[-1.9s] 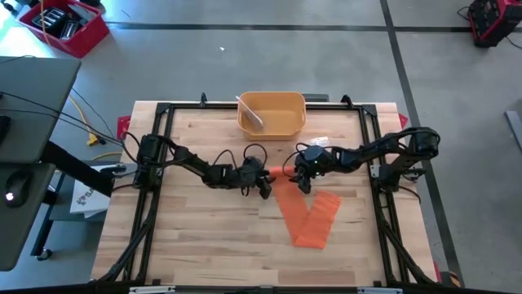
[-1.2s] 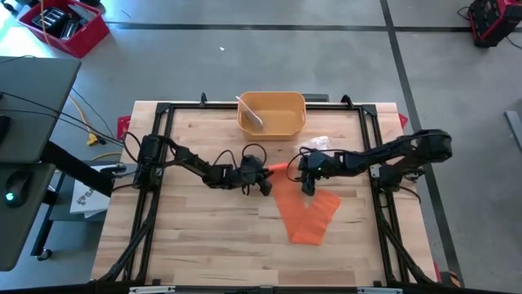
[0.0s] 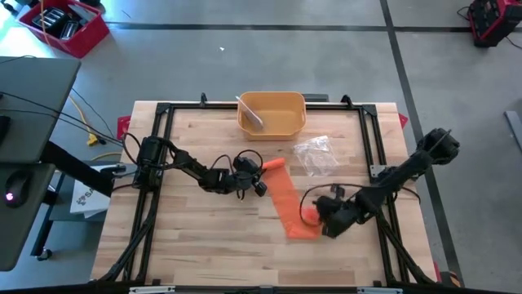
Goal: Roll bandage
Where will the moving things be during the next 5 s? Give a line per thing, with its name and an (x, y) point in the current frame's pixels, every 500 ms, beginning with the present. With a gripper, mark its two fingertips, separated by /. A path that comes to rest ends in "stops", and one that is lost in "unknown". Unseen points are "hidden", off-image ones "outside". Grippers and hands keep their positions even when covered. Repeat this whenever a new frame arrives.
orange bandage: (293, 205) (299, 226) (308, 234) (301, 231) (302, 200) (298, 205) (290, 232) (282, 239) (277, 213) (271, 192) (268, 190)
robot's left gripper: (264, 168)/(264, 168) (266, 176)/(267, 177) (266, 182)/(267, 182) (272, 213)/(272, 213) (264, 232)/(264, 232) (263, 276)/(263, 276) (255, 286)/(256, 286) (271, 281)/(271, 281) (280, 219)/(280, 219) (256, 150)/(256, 150) (251, 160)/(251, 160)
robot's right gripper: (319, 211)/(319, 211) (328, 271)/(328, 271) outside (330, 242)/(330, 242) (322, 152)/(322, 152) (319, 122)/(319, 122) (304, 176)/(304, 173) (316, 195)/(317, 181) (338, 267)/(332, 252) (316, 270)/(310, 257) (289, 235)/(285, 224)

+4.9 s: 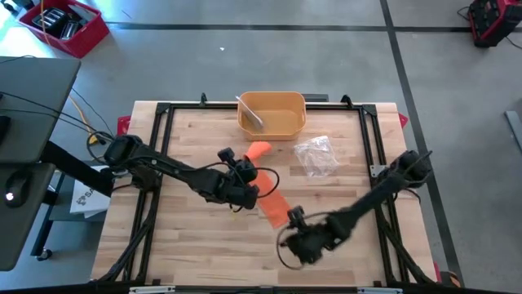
orange bandage: (268, 188) (270, 198) (280, 215) (286, 226) (277, 224) (276, 226) (275, 228) (273, 233) stops
robot's left gripper: (251, 157)/(251, 157) (250, 165)/(250, 165) (244, 168)/(244, 168) (250, 188)/(250, 188) (250, 231)/(250, 231) (247, 277)/(247, 277) (251, 288)/(251, 288) (253, 278)/(253, 278) (259, 261)/(259, 261) stops
robot's right gripper: (293, 241)/(288, 230) (284, 222)/(282, 218) (322, 275)/(322, 275) (337, 275)/(337, 275) (325, 199)/(325, 199) (324, 122)/(324, 122) (281, 164)/(281, 164) (285, 194)/(285, 194) (288, 184)/(287, 175) (305, 248)/(303, 238) (292, 273)/(289, 258)

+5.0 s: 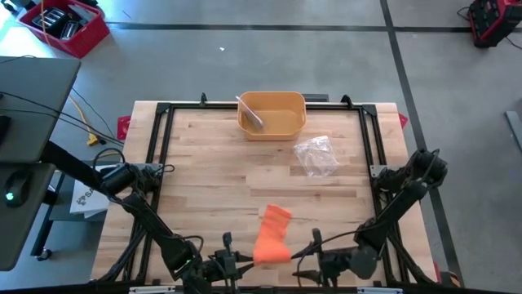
robot's left gripper: (262, 259)/(262, 259) (262, 259)/(262, 260) (262, 259)/(262, 259) (262, 254)/(262, 256) (251, 245)/(255, 256) (260, 256)/(262, 266) (266, 251)/(269, 261) (266, 251)/(269, 261) (274, 250)/(277, 261) (258, 250)/(262, 259) (265, 249)/(268, 259)
robot's right gripper: (292, 273)/(289, 258) (293, 271)/(291, 255) (286, 265)/(285, 250) (284, 254)/(284, 253) (291, 250)/(291, 250) (295, 253)/(295, 253) stops

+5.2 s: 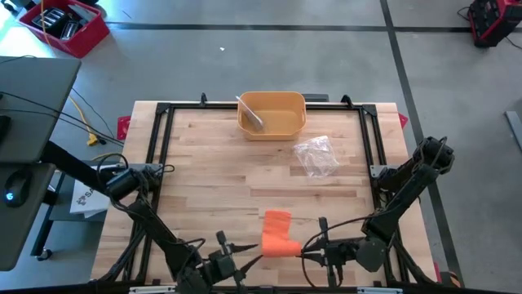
orange bandage: (279, 237) (279, 237) (279, 238) (280, 239) (279, 242) (279, 250) (284, 239) (278, 225) (273, 221) (272, 227) (277, 227)
robot's left gripper: (259, 245)/(263, 254) (267, 249)/(270, 259) (269, 256)/(271, 267) (273, 250)/(275, 259) (270, 256)/(270, 257) (270, 267)/(270, 267) (279, 224)/(279, 224) (273, 202)/(273, 203) (261, 201)/(262, 201) (259, 205)/(259, 205) (260, 218)/(260, 218)
robot's right gripper: (295, 254)/(295, 254) (295, 254)/(295, 254) (295, 254)/(295, 254) (296, 254)/(296, 254) (296, 257)/(295, 254) (319, 266)/(315, 253) (327, 289)/(320, 276) (296, 275)/(292, 264) (286, 259)/(282, 249) (287, 256)/(286, 256) (311, 260)/(311, 260)

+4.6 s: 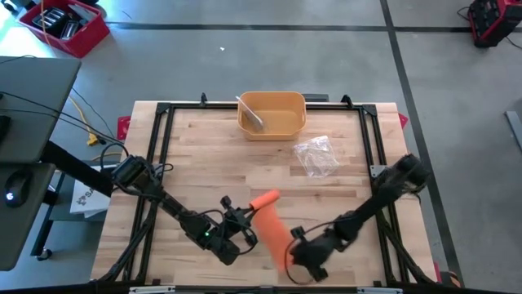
orange bandage: (272, 228) (279, 227) (284, 229) (288, 234) (288, 248) (285, 249) (282, 234) (280, 220) (280, 222) (284, 235) (293, 241)
robot's left gripper: (258, 207)/(259, 207) (261, 222)/(261, 223) (263, 244)/(263, 245) (270, 266)/(270, 266) (275, 264)/(275, 265) (274, 256)/(274, 256) (275, 218)/(276, 219) (275, 208)/(275, 209) (272, 210)/(272, 211) (269, 226)/(270, 226) (278, 232)/(278, 233)
robot's right gripper: (291, 262)/(291, 261) (314, 249)/(314, 249) (300, 198)/(300, 198) (294, 187)/(294, 187) (287, 223)/(287, 222) (302, 249)/(299, 239) (314, 270)/(311, 260) (286, 254)/(284, 244) (284, 247)/(284, 246) (299, 259)/(299, 259) (311, 263)/(311, 263)

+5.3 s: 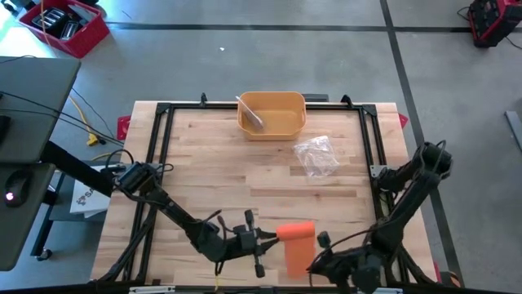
orange bandage: (298, 246) (299, 242) (301, 250) (295, 263) (286, 269) (287, 263) (288, 256) (293, 242) (287, 210) (283, 207) (281, 203)
robot's left gripper: (285, 235)/(285, 235) (288, 224)/(288, 224) (287, 247)/(287, 247) (281, 285)/(281, 285) (275, 275)/(275, 276) (281, 255)/(281, 256) (279, 262)/(279, 263) (284, 246)/(284, 246) (281, 212)/(281, 213) (276, 207)/(276, 207) (275, 202)/(275, 202)
robot's right gripper: (307, 270)/(307, 270) (303, 281)/(303, 281) (316, 258)/(316, 258) (294, 225)/(294, 225) (292, 253)/(292, 253) (298, 248)/(297, 244) (303, 246)/(301, 236) (318, 258)/(315, 247) (303, 247)/(302, 238) (285, 221)/(285, 214) (287, 224)/(287, 224)

